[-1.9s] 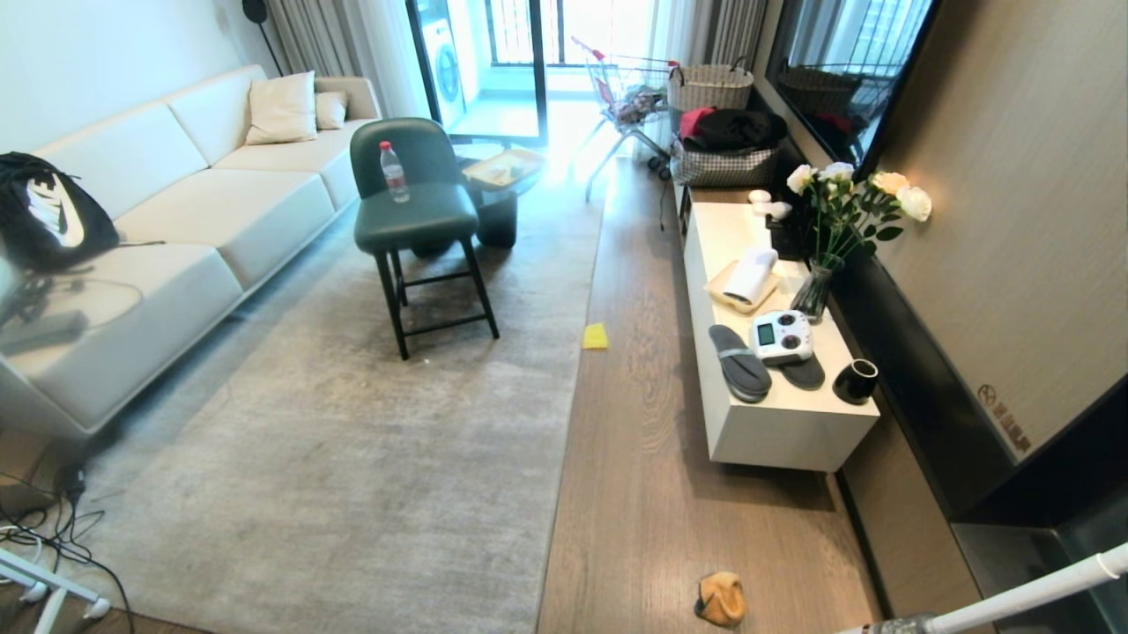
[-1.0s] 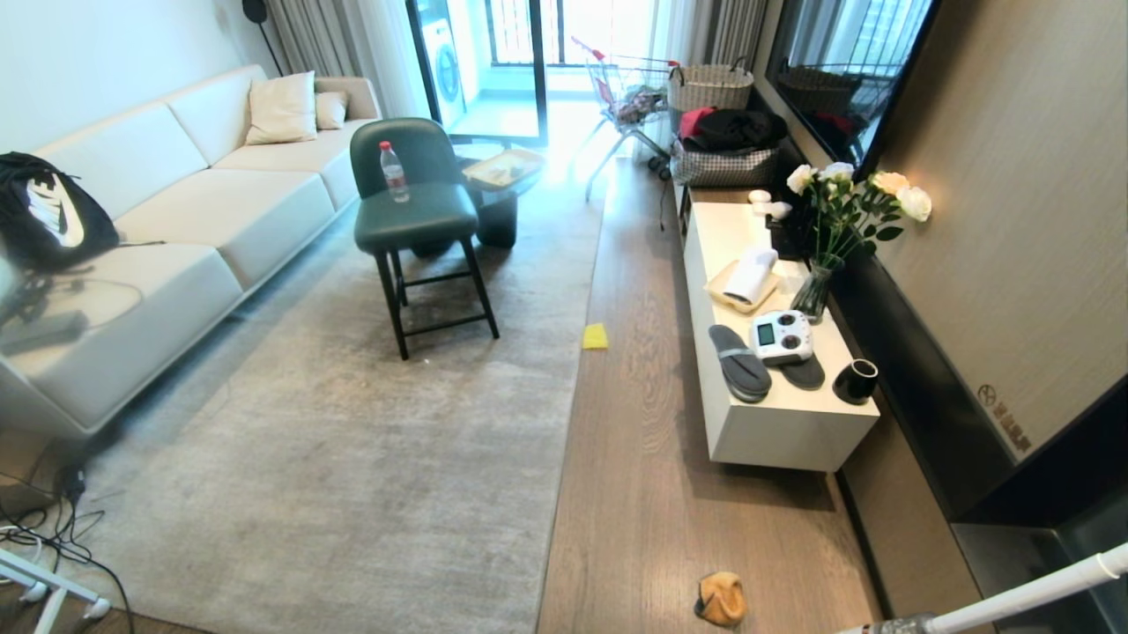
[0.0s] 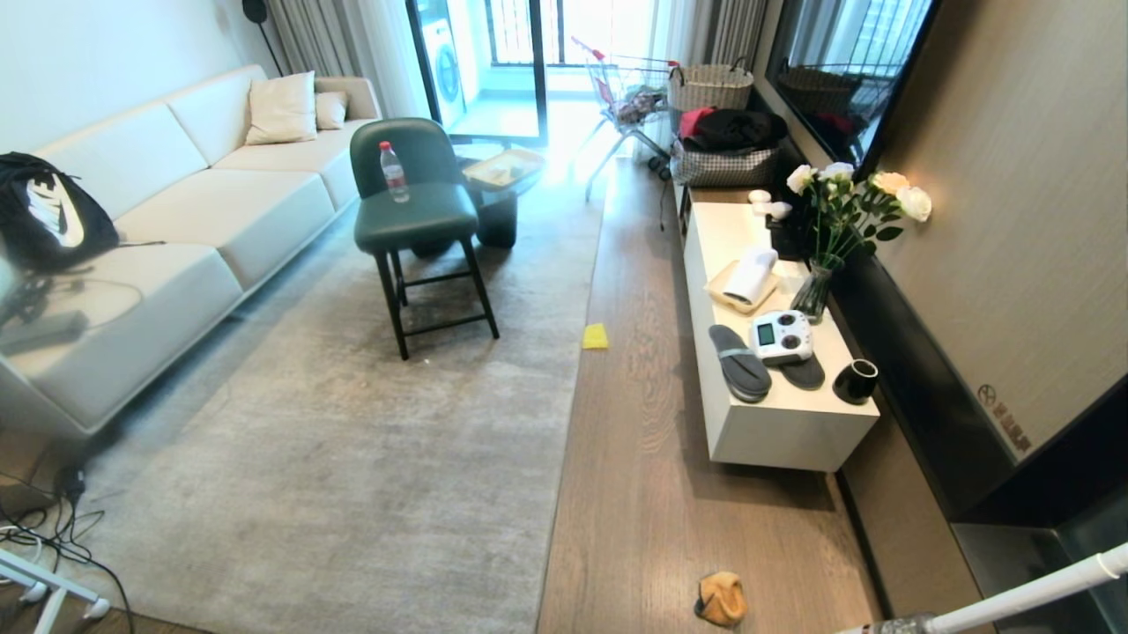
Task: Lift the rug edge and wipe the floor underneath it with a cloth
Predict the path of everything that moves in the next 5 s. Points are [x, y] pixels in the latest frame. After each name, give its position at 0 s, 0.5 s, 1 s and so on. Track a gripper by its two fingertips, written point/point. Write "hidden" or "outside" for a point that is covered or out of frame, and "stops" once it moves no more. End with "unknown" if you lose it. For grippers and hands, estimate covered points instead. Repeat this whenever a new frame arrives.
large gray rug: [361, 405] [361, 405] [359, 403] [355, 399] [351, 395] [342, 390] [332, 386] [322, 379] [315, 374] stops

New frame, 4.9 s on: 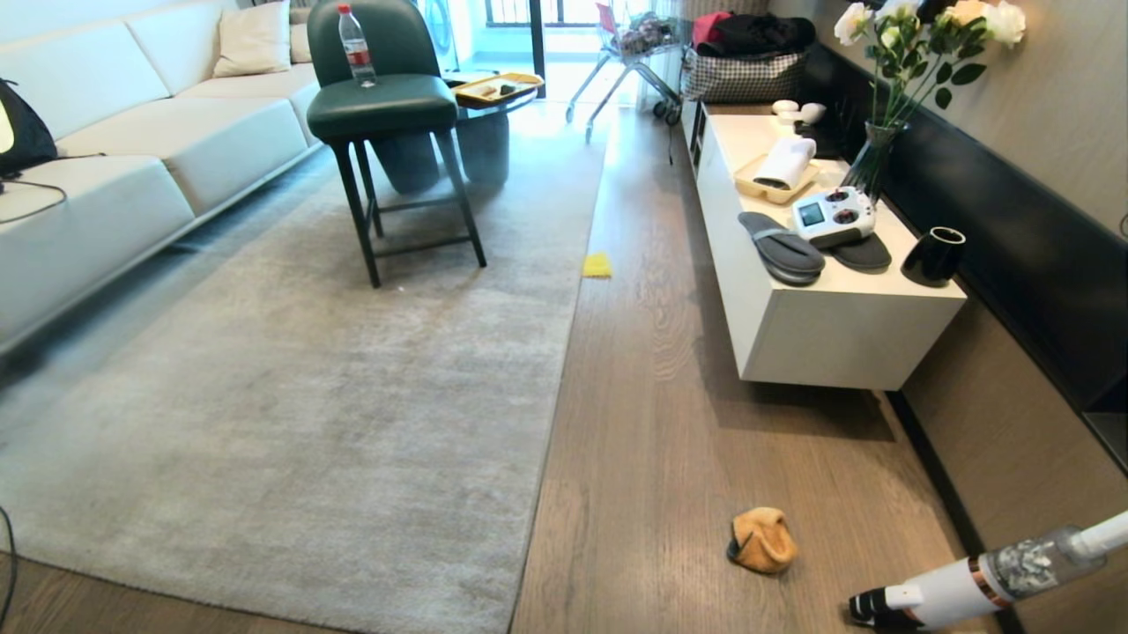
large gray rug: [312, 372] [312, 370] [312, 370] [312, 370] [307, 355] [302, 324] [294, 295] [285, 273] [275, 254] [267, 242] [263, 233]

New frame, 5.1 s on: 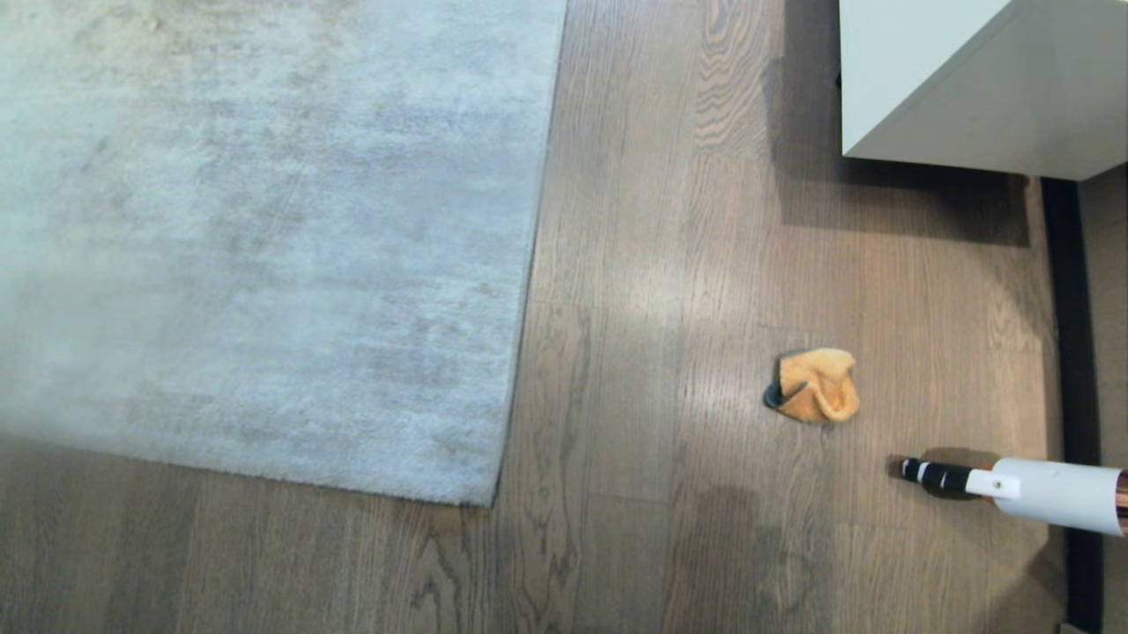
large gray rug: [263, 232] [258, 226] [252, 220] [246, 215] stops

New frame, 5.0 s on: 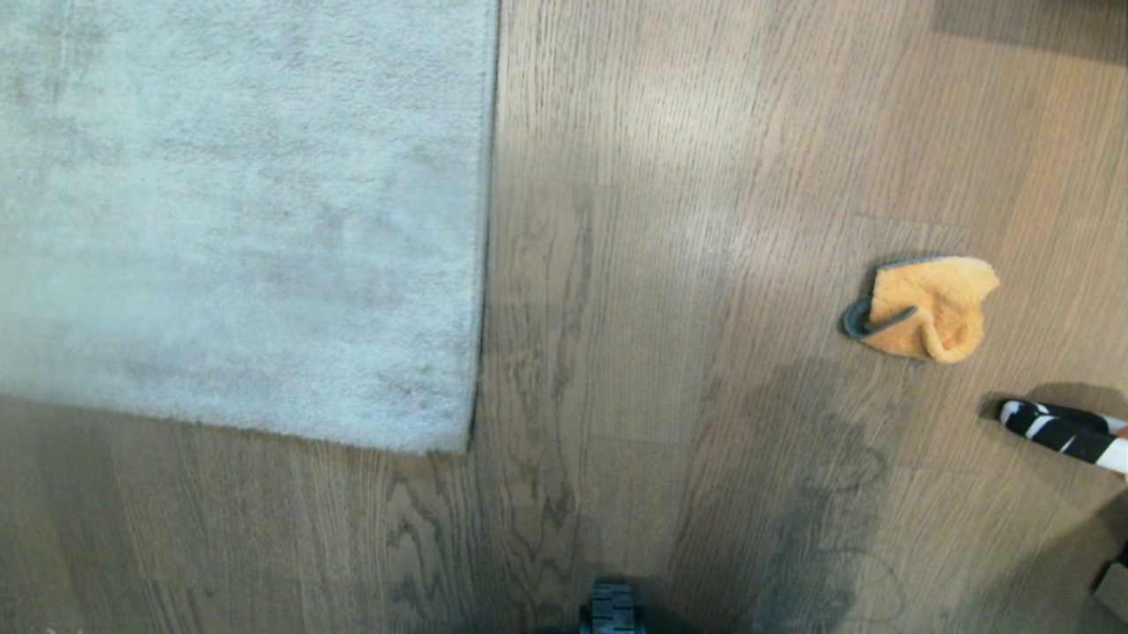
robot's left gripper: outside [175, 597]/[179, 599] [291, 529]/[294, 530] [428, 446]/[431, 446] [474, 463]/[486, 465] [457, 483]/[521, 497] [438, 498]/[521, 526] [417, 486]/[500, 525] [404, 472]/[481, 519] [403, 457]/[475, 503] [412, 447]/[481, 490]

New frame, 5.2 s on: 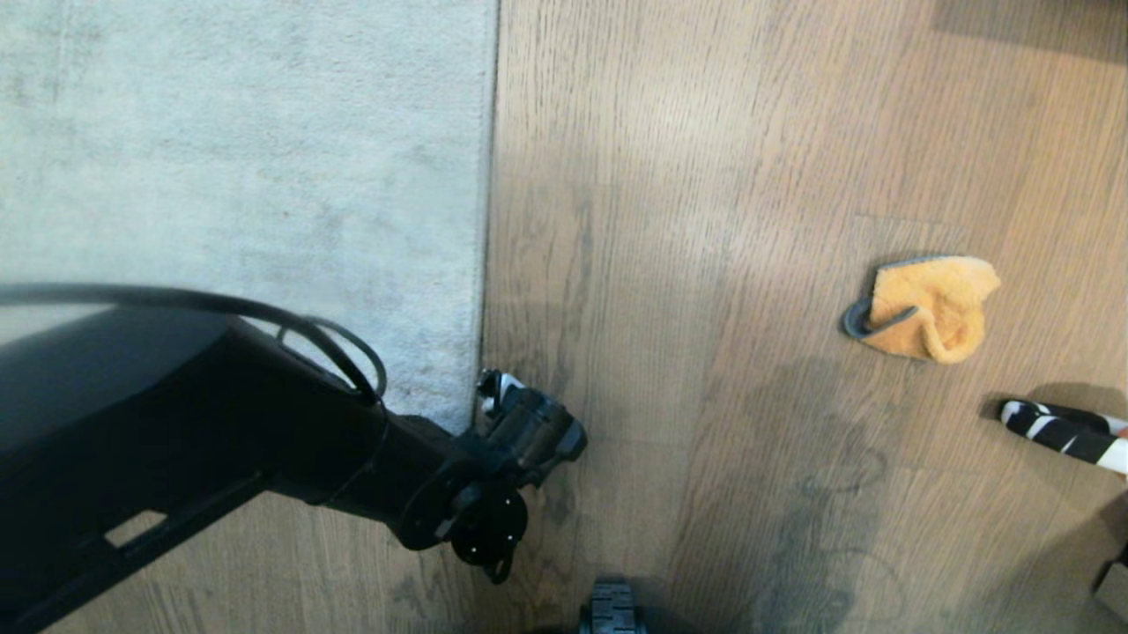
robot's left gripper: [416, 443]/[484, 485] [410, 429]/[474, 469] [423, 422]/[487, 459] [428, 419]/[491, 456] [401, 427]/[463, 469] [378, 415]/[441, 459] [356, 407]/[424, 449] [342, 399]/[413, 441] [346, 401]/[419, 443] [360, 408]/[408, 436] [353, 408]/[392, 428]

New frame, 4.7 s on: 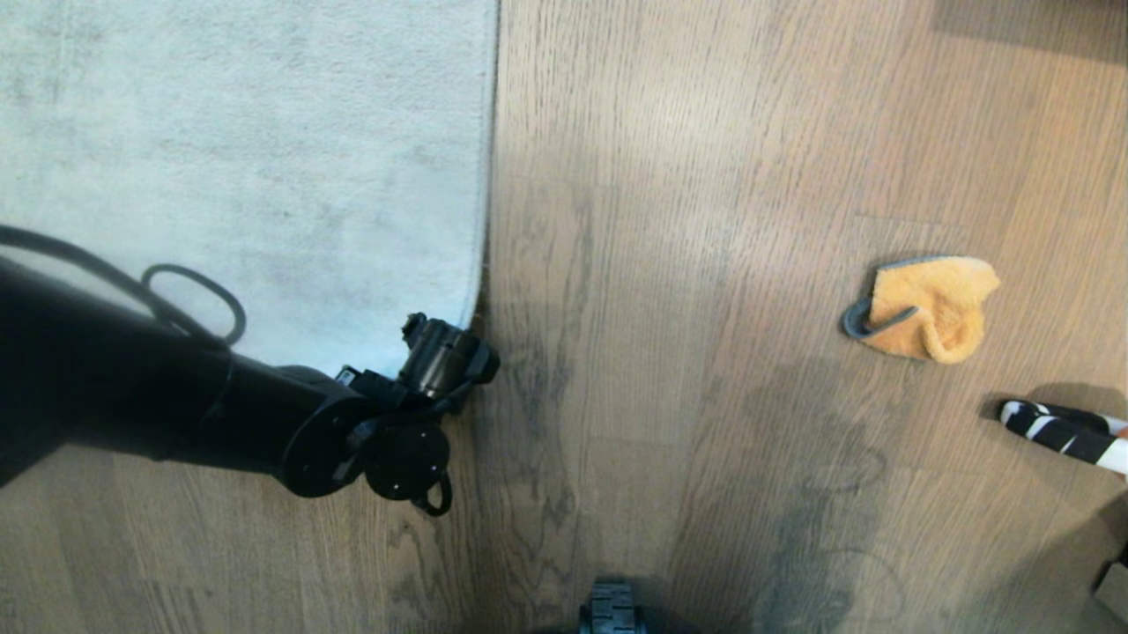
large gray rug: [234, 204] [232, 202] [226, 192] [212, 175] [195, 162] [190, 157] [190, 154] [188, 150] [192, 152] [204, 161] [215, 170]
robot's left gripper: [362, 409]/[401, 431] [341, 405]/[382, 424] [296, 380]/[347, 396] [217, 365]/[282, 379] [136, 375]/[214, 385] [106, 370]/[189, 379] [99, 330]/[181, 336] [87, 317]/[166, 322] [85, 329]/[161, 334] [199, 356]/[254, 371] [263, 318]/[301, 340]

